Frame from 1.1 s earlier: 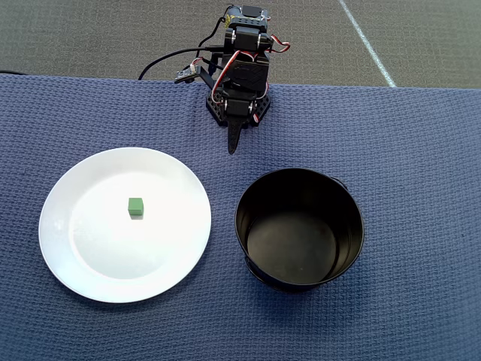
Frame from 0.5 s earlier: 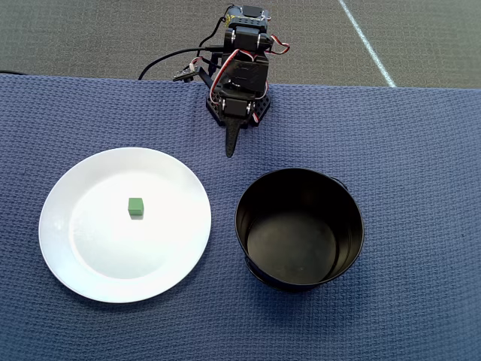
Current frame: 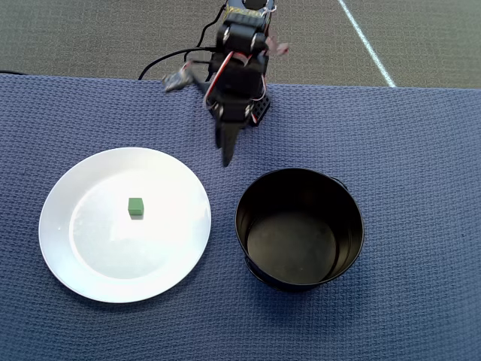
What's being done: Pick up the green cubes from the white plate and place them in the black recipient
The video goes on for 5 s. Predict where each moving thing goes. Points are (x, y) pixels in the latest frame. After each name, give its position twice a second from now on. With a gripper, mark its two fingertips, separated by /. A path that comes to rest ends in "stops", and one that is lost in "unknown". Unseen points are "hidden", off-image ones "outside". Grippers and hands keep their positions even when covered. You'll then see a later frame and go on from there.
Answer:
green cube: (135, 206) (135, 206) (135, 206) (135, 206) (136, 204) (136, 201) (160, 192) (218, 172) (253, 197) (289, 222) (289, 222)
black robot gripper: (225, 165)/(219, 148) (196, 184)/(192, 166) (167, 202)/(165, 183) (138, 220)/(138, 201) (137, 214)/(138, 199) (136, 208)/(138, 197) (158, 195)/(161, 189) (216, 172)/(219, 171) (228, 170)/(230, 166) (240, 167)/(240, 162) (234, 137)/(234, 134)

